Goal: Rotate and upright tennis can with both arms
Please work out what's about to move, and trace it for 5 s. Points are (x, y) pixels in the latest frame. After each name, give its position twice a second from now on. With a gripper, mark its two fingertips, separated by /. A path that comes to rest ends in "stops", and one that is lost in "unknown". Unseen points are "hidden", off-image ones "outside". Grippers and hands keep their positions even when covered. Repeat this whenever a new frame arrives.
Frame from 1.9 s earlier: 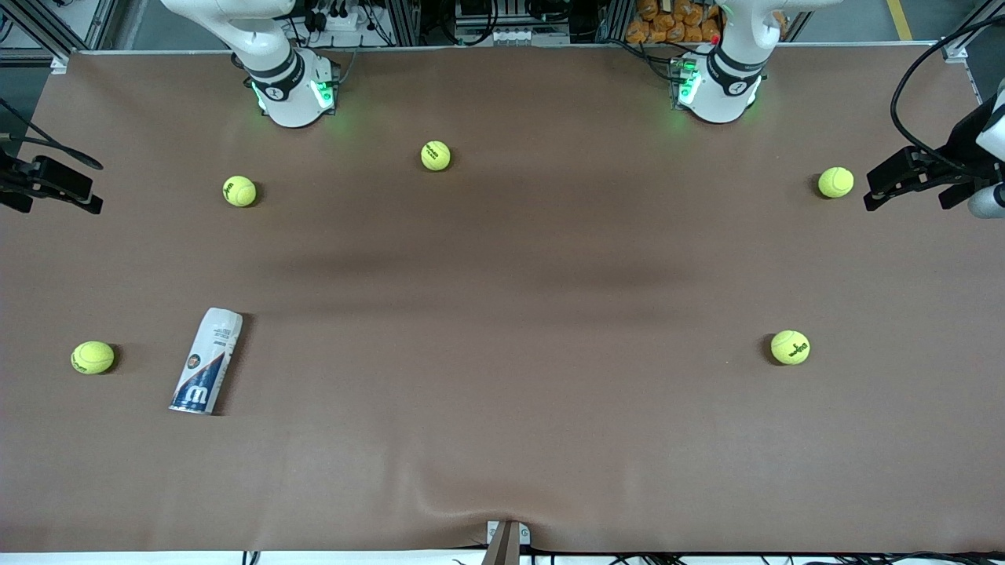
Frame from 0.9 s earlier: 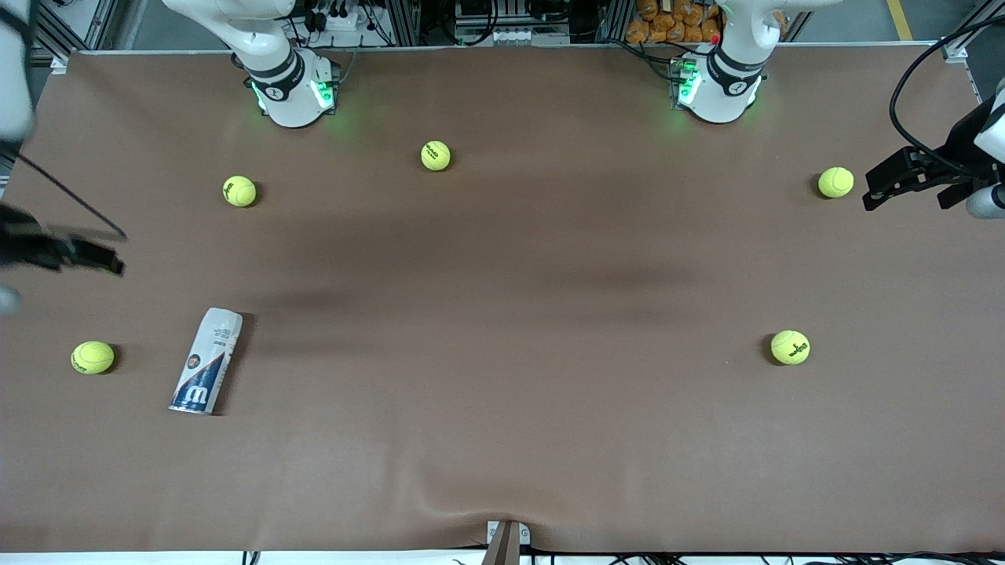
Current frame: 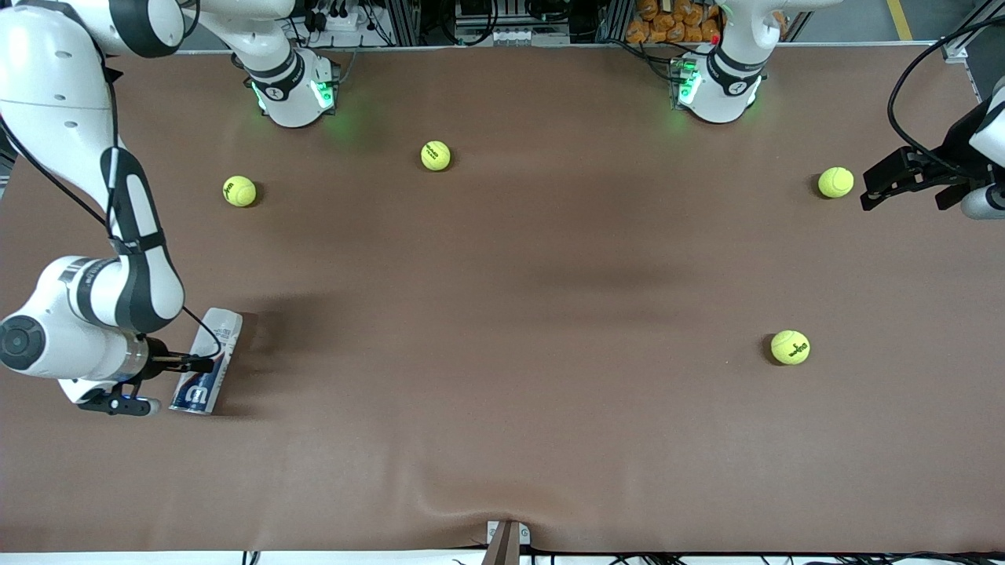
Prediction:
white and blue tennis can: (206, 361) (212, 361) (240, 366) (268, 371) (354, 361) (439, 315) (479, 311) stops
robot's left gripper: (866, 205)/(935, 204) (866, 205)/(935, 204) (866, 205)/(934, 203) (865, 205)/(933, 203) (864, 205)/(932, 203) (862, 206)/(930, 204) (860, 208)/(927, 207) (859, 209)/(926, 207) (853, 209)/(920, 208) (820, 215)/(878, 218) (771, 231)/(815, 236)
robot's right gripper: (166, 361)/(207, 366) (186, 360)/(225, 365) (193, 363)/(223, 366) (226, 385)/(260, 374) (333, 377)/(352, 343) (442, 336)/(446, 302) (486, 329)/(484, 299) (495, 335)/(490, 298) (500, 315)/(503, 276) (406, 329)/(433, 287) (261, 327)/(314, 296)

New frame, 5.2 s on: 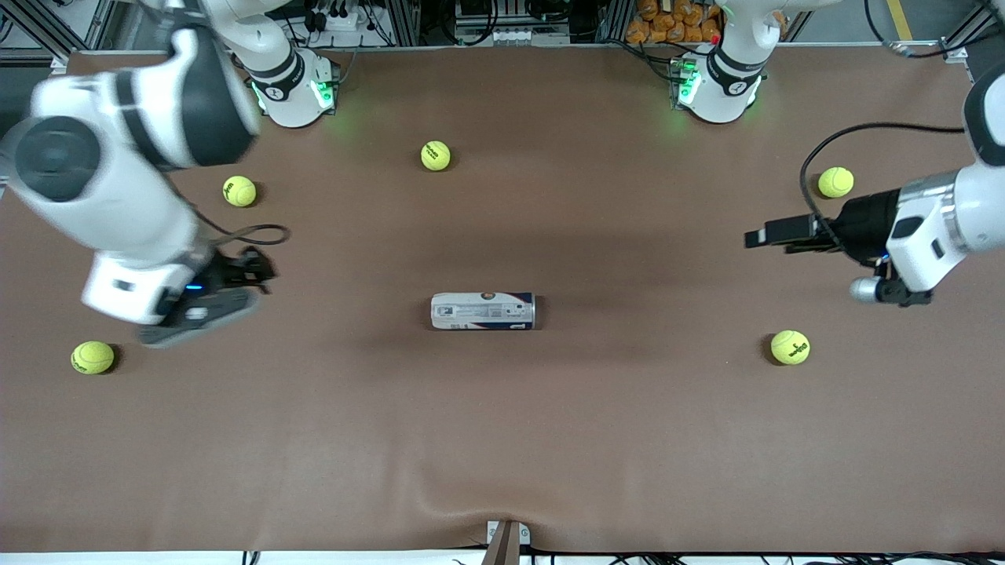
robot's left gripper: (748, 241)/(786, 246) (680, 273)/(703, 271) (620, 274)/(641, 280) (589, 296)/(600, 305) (562, 300)/(570, 307) (539, 300)/(548, 304) (526, 303)/(534, 306) (515, 301)/(519, 303) (516, 309)/(517, 309) (508, 307)/(509, 307) (507, 303)/(509, 303)
robot's right gripper: (203, 314)/(263, 290) (86, 263)/(152, 257) (55, 209)/(116, 212) (48, 201)/(109, 205) (52, 192)/(113, 196) (36, 191)/(98, 196) stops

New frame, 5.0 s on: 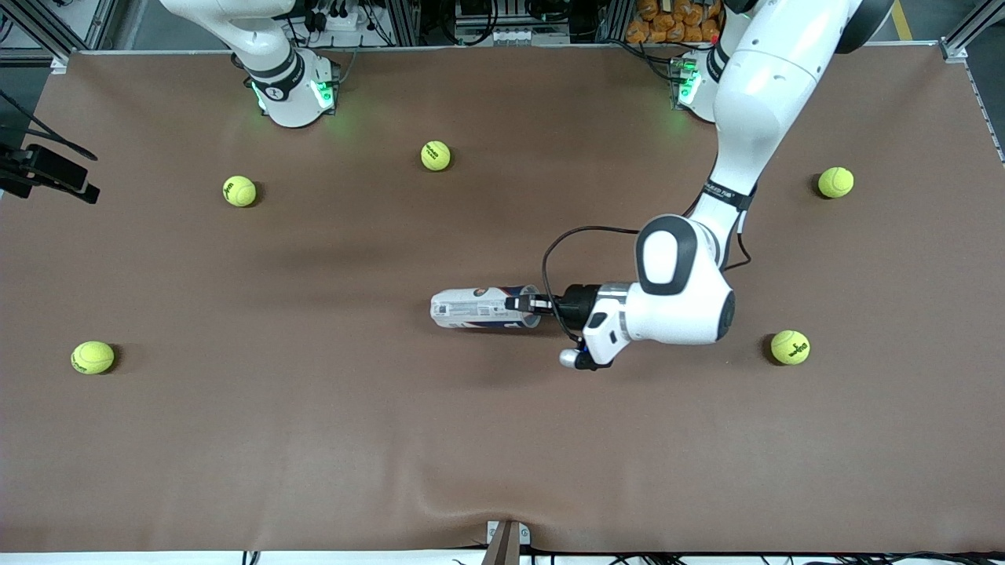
white and blue tennis can: (485, 308) (514, 308) (516, 278) (509, 262) stops
robot's left gripper: (507, 304)/(509, 304) (521, 298)/(523, 298) (511, 258)/(514, 258) (500, 245)/(503, 245) (500, 246)/(502, 245) (500, 246)/(502, 245) (499, 246)/(501, 245) (492, 247)/(506, 244) (477, 243)/(505, 238) (467, 242)/(516, 233) (515, 257)/(568, 245)

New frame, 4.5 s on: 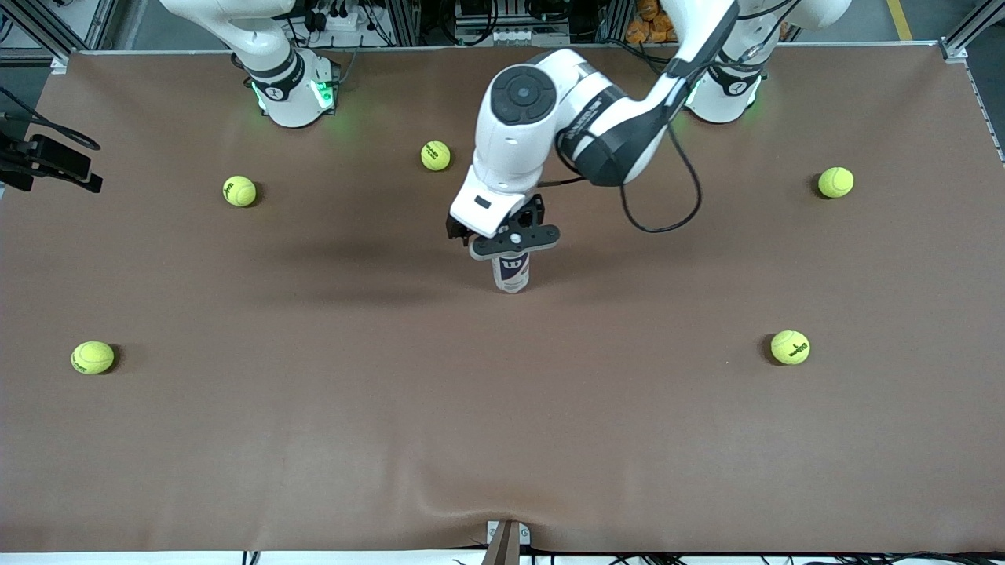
robot's left gripper: (467, 242)/(517, 233) (519, 258)/(573, 246) (626, 289)/(680, 272) (704, 311)/(756, 292) (795, 287)/(851, 271) (838, 218)/(900, 205) (840, 143)/(906, 133) (847, 184)/(913, 175) (853, 184)/(922, 182) (871, 194)/(940, 191) (871, 196)/(939, 192)

